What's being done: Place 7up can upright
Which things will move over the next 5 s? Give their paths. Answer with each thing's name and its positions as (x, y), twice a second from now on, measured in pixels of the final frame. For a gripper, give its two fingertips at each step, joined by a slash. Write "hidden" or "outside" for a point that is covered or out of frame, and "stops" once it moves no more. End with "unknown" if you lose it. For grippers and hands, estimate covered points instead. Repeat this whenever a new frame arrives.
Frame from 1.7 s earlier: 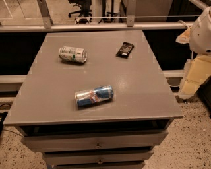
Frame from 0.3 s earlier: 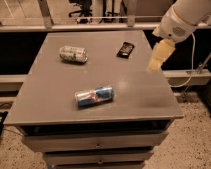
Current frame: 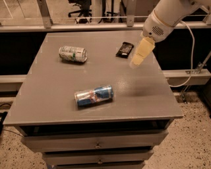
white and green 7up can: (73, 54) (73, 54) (73, 54) (73, 54) (73, 54) (73, 54) (73, 54) (73, 54) (73, 54) (74, 51) (75, 46)
robot gripper with yellow fingers: (133, 66)/(139, 36) (127, 66)/(135, 37) (110, 61)/(119, 35) (88, 54)/(98, 33) (76, 53)/(86, 35) (69, 56)/(79, 38) (63, 59)/(72, 42) (63, 63)/(69, 44) (64, 64)/(69, 46) (66, 58)/(69, 46) (65, 52)/(69, 40)

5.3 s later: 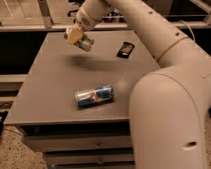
white and green 7up can: (79, 39) (89, 39) (98, 41) (108, 45) (114, 47) (113, 50) (113, 53) (115, 56) (116, 58) stops
robot gripper with yellow fingers: (69, 43)/(73, 33) (79, 39)/(83, 29) (88, 40)/(92, 28) (100, 44)/(103, 32) (107, 48)/(109, 34) (107, 51)/(109, 37) (107, 54)/(109, 40) (108, 57)/(111, 44) (110, 61)/(114, 47) (116, 69)/(121, 48) (130, 74)/(137, 47)

